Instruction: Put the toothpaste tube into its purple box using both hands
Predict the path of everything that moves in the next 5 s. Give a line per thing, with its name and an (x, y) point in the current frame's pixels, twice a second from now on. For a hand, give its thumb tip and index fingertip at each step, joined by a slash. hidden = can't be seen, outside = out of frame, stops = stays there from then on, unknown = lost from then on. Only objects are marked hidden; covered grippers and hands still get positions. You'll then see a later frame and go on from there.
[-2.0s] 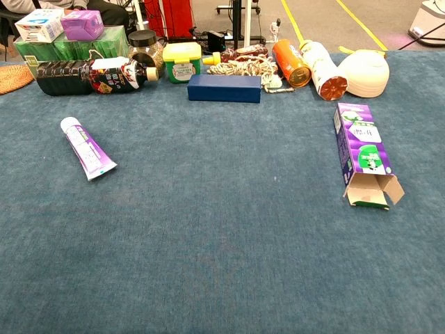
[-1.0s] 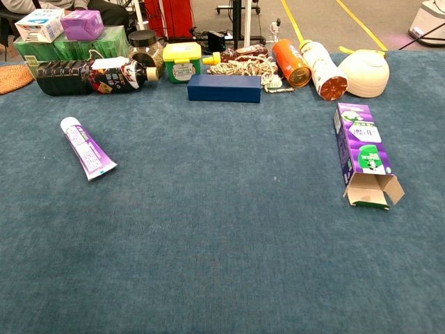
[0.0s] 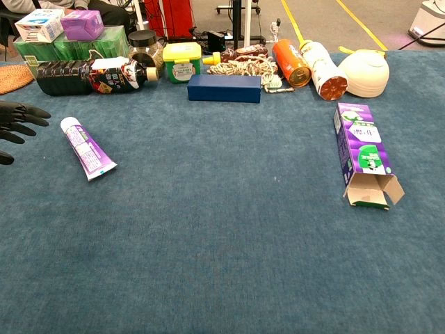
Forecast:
left robot hand: (13, 161)/(51, 115) (31, 159)/(61, 118) (60, 149)/(88, 108) (70, 136)/(95, 93) (66, 127)/(87, 86) (92, 133)/(110, 93) (121, 142)/(142, 97) (127, 143)/(150, 93) (95, 141)/(109, 87) (76, 153)/(83, 103) (86, 159)/(93, 122)

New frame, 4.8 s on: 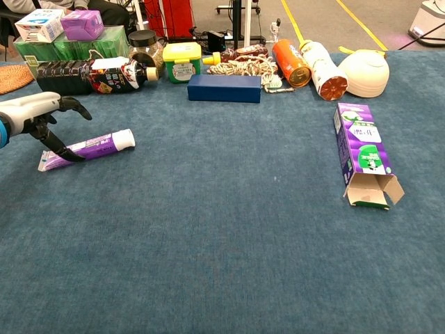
purple and white toothpaste tube: (87, 150) (88, 149) (88, 148) (81, 139) (65, 113) (33, 61) (17, 26) (13, 29) (11, 27) (9, 29) (10, 33)
purple toothpaste box: (363, 150) (363, 150) (363, 150) (363, 150) (363, 150) (363, 150) (363, 150) (363, 150) (335, 145) (321, 139) (319, 137)
left robot hand: (84, 159)/(91, 118) (90, 159)/(96, 127) (88, 158)/(88, 137) (82, 148)/(81, 128) (65, 124)/(63, 103) (36, 86)/(34, 61) outside outside outside outside outside
right robot hand: outside outside outside outside outside outside (444, 132)/(395, 76) (394, 167)/(327, 110) (334, 175)/(278, 114) (317, 159)/(267, 96) (352, 142)/(300, 89)

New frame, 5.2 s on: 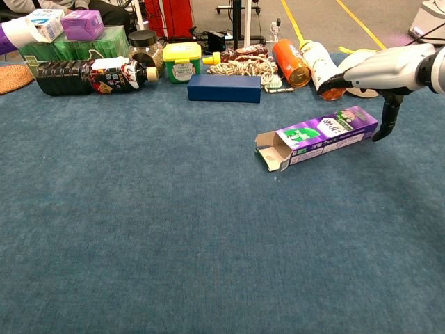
purple and white toothpaste tube: (10, 35) (13, 42) (13, 46) (20, 58) (61, 60) (98, 58) (135, 63) (152, 69) (157, 73) (150, 65) (146, 58)
purple toothpaste box: (319, 137) (319, 136) (319, 134) (316, 116) (297, 117) (285, 110) (277, 108) (271, 106) (263, 97) (260, 93) (260, 92)
left robot hand: outside outside outside (13, 75)/(17, 47) (56, 72)/(62, 46) (95, 69)/(103, 44) (132, 73)/(140, 49) (149, 79)/(156, 55) (153, 84)/(160, 59) (147, 77)/(155, 52) (143, 71)/(152, 46)
right robot hand: (373, 140)/(318, 93) (361, 147)/(318, 111) (348, 144)/(322, 115) (342, 132)/(326, 99) (324, 137)/(309, 101) (313, 131)/(300, 94) (306, 130)/(295, 94) (301, 129)/(290, 91) (293, 123)/(282, 84) (291, 119)/(279, 79) (291, 117)/(278, 77)

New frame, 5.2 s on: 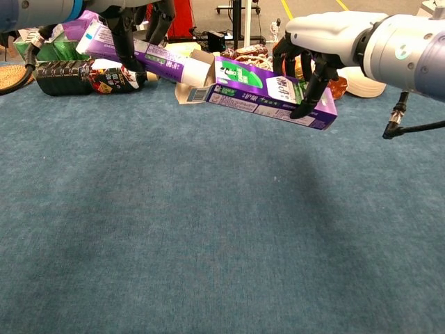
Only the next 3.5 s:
purple and white toothpaste tube: (146, 56) (154, 58) (156, 58) (174, 55) (189, 38) hidden hidden hidden
purple toothpaste box: (260, 91) (260, 88) (259, 87) (256, 80) (259, 59) (283, 43) (325, 111) (336, 143)
left robot hand: (143, 70)/(153, 45) (154, 72)/(163, 47) (156, 73)/(165, 46) (175, 69)/(185, 39) (195, 43)/(200, 7) outside outside outside
right robot hand: (291, 116)/(277, 76) (290, 115)/(279, 75) (288, 114)/(279, 73) (285, 109)/(278, 67) (284, 92)/(282, 49) (303, 77)/(303, 35) (350, 127)/(331, 84) (367, 131)/(334, 70)

